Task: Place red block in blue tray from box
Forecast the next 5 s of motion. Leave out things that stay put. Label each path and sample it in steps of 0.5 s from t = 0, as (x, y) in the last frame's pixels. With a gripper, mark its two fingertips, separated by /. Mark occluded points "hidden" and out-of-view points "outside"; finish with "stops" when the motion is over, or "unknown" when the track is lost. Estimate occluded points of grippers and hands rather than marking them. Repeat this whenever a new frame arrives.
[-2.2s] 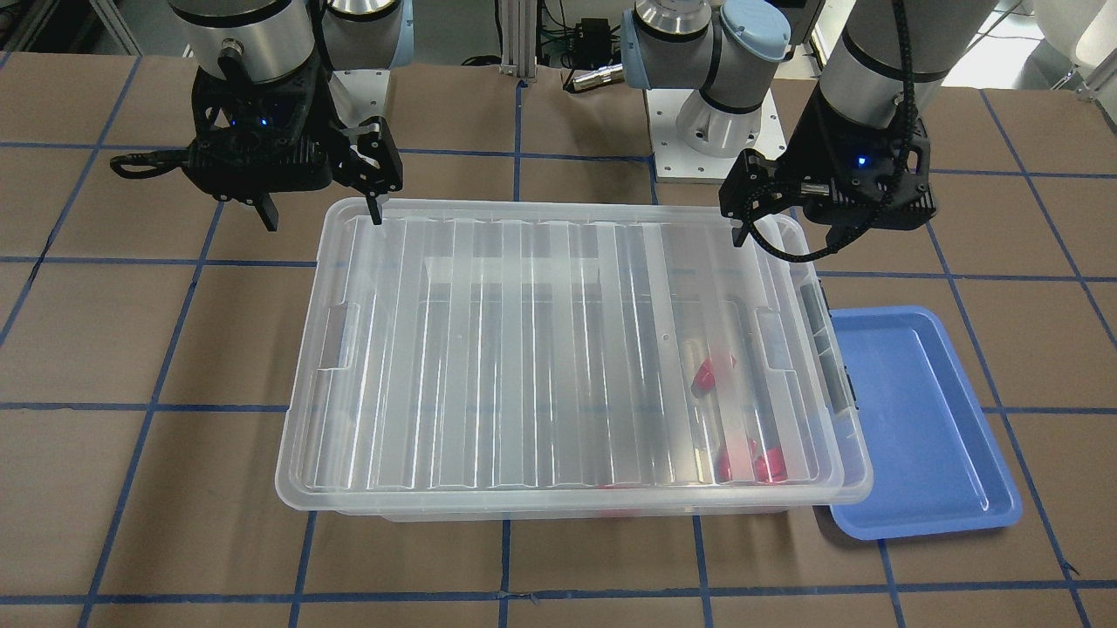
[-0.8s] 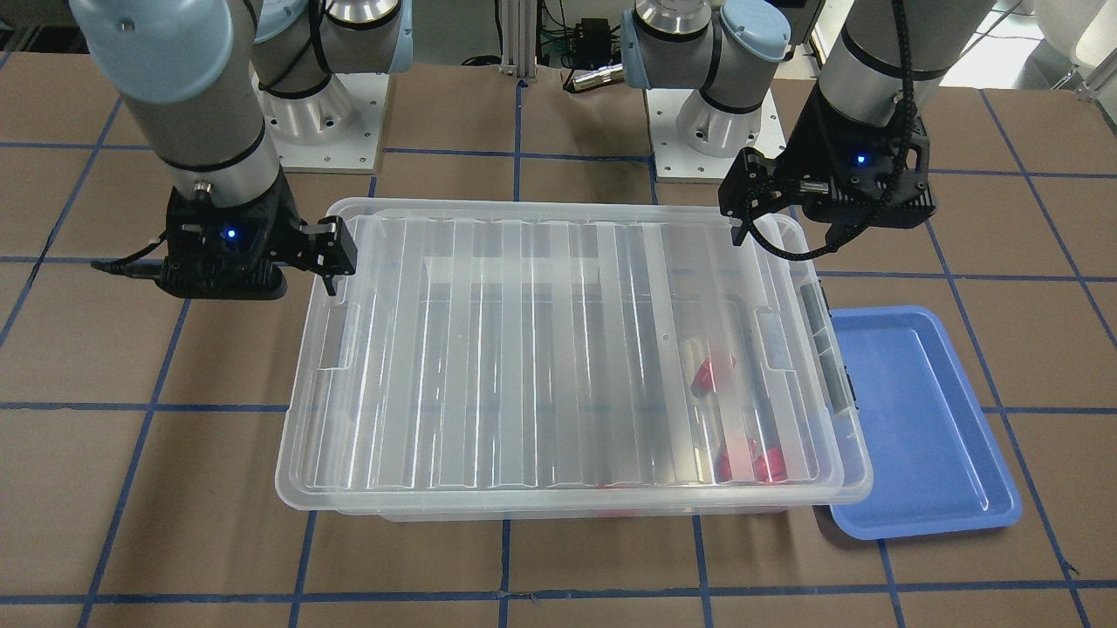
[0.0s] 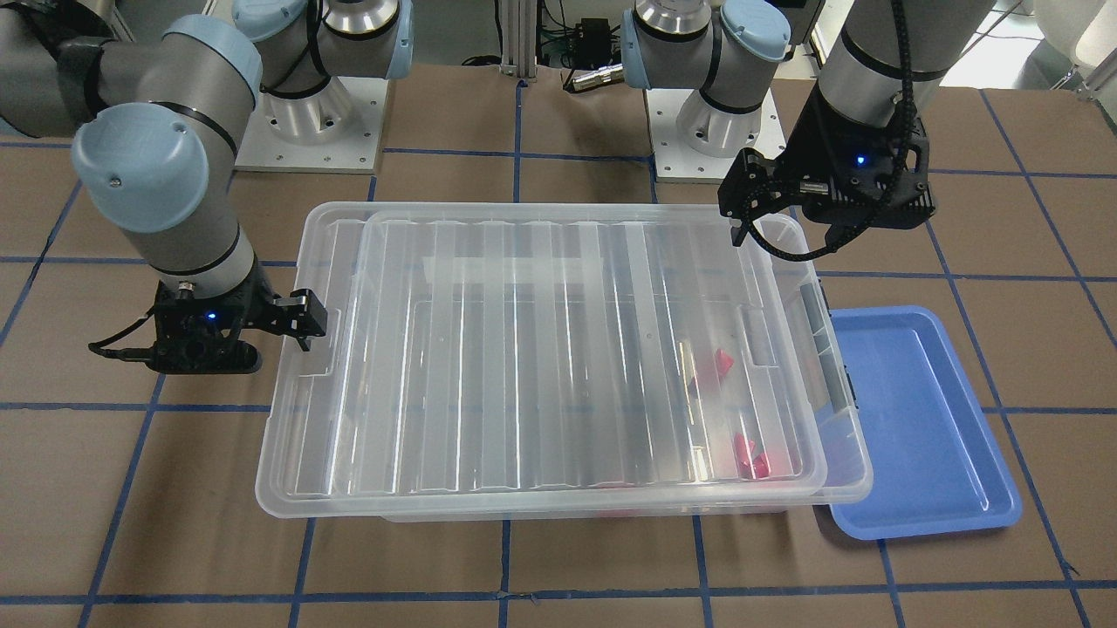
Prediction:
clear plastic lid: (541, 356) (482, 355) (423, 354) (403, 353) (400, 352) stops
red block: (712, 370) (712, 370) (712, 370) (712, 370) (712, 370) (712, 370) (712, 370) (711, 370) (711, 368) (712, 367) (730, 356)
robot's left gripper: (823, 248)/(738, 244) (822, 249)/(738, 244) (822, 249)/(738, 245) (808, 256)/(727, 252) (774, 313)/(702, 305) (742, 354)/(678, 346) (733, 366)/(672, 358) (729, 371)/(669, 364) (726, 377)/(668, 369) (718, 380)/(672, 375) (716, 386)/(692, 383)
robot's right gripper: (271, 347)/(182, 348) (173, 353)/(77, 352) (126, 342)/(25, 339) (111, 326)/(8, 321) (247, 223)/(135, 224) (334, 187)/(234, 183) (322, 158)/(219, 151) (323, 156)/(221, 150) (327, 158)/(225, 153) (324, 167)/(222, 162) (321, 167)/(218, 161)

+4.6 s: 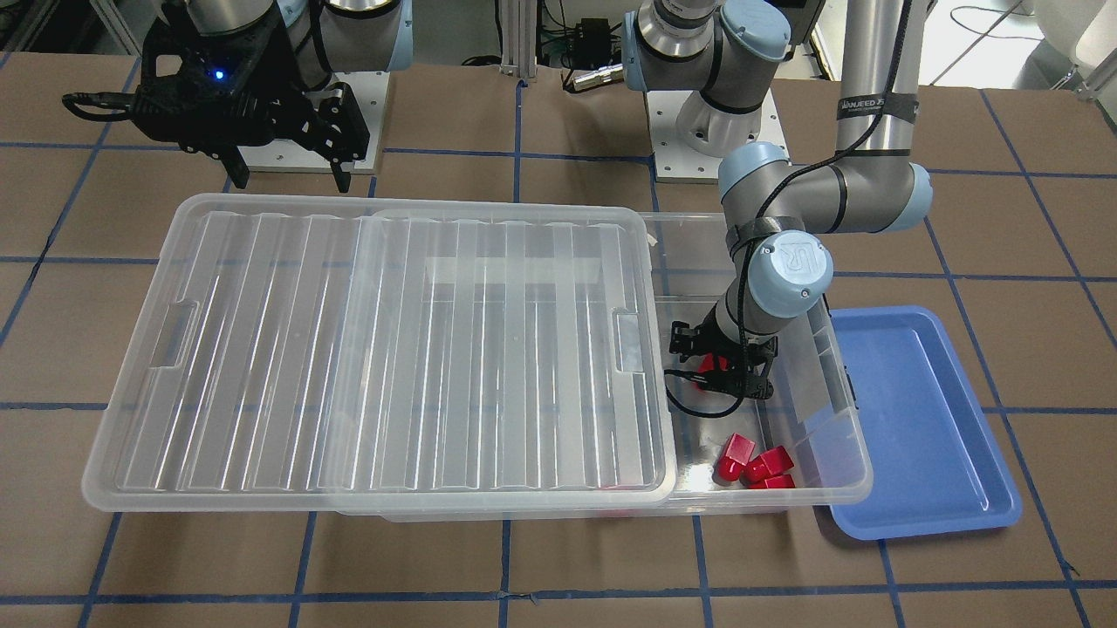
clear plastic lid: (393, 352) (393, 352) (393, 352) (393, 352) (393, 352) (393, 352) (420, 354) (457, 356) (498, 356) (542, 356) (548, 356)
red block: (712, 366) (733, 354) (755, 341) (861, 326) (902, 351) (898, 395) (894, 406) stops
robot's left gripper: (715, 381)/(674, 376) (718, 386)/(695, 384) (764, 344)/(737, 341) (899, 313)/(871, 311) (934, 368)/(911, 367) (898, 407)/(877, 406) (932, 407)/(884, 404) (962, 344)/(882, 330) (865, 278)/(775, 264) (805, 265)/(720, 259) (807, 267)/(722, 262)
robot's right gripper: (324, 167)/(221, 162) (321, 167)/(218, 161) (285, 170)/(179, 164) (107, 174)/outside (27, 217)/outside (75, 268)/outside (87, 294)/outside (147, 309)/(59, 309) (240, 311)/(156, 307) (259, 311)/(174, 308) (277, 250)/(180, 248)

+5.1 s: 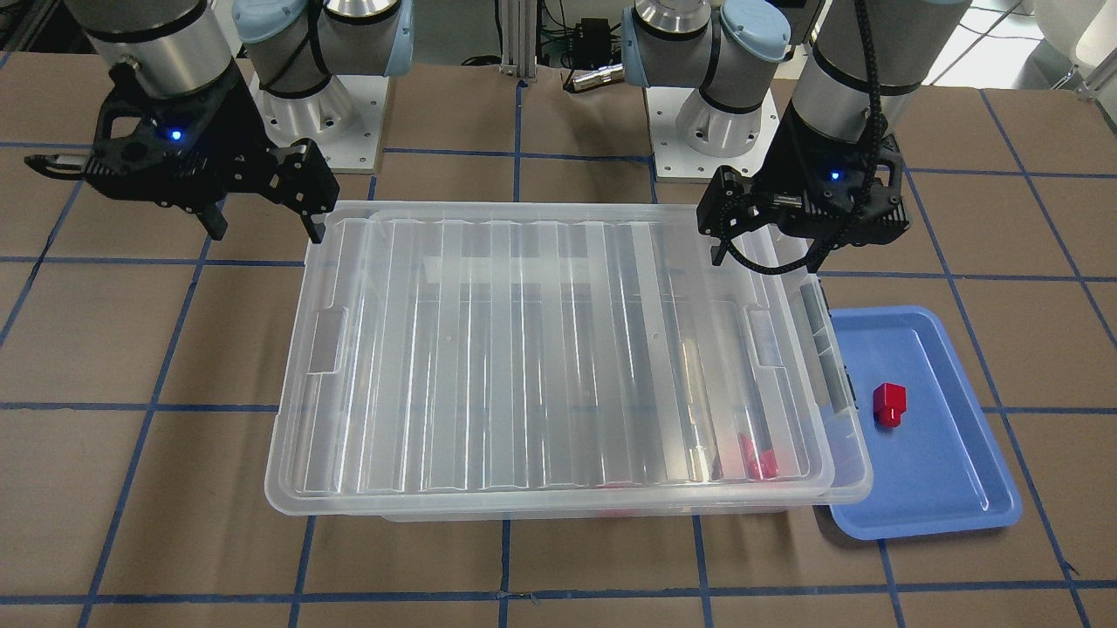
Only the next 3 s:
robot's right gripper: (297, 219)/(196, 216) (304, 186)/(200, 179) stops

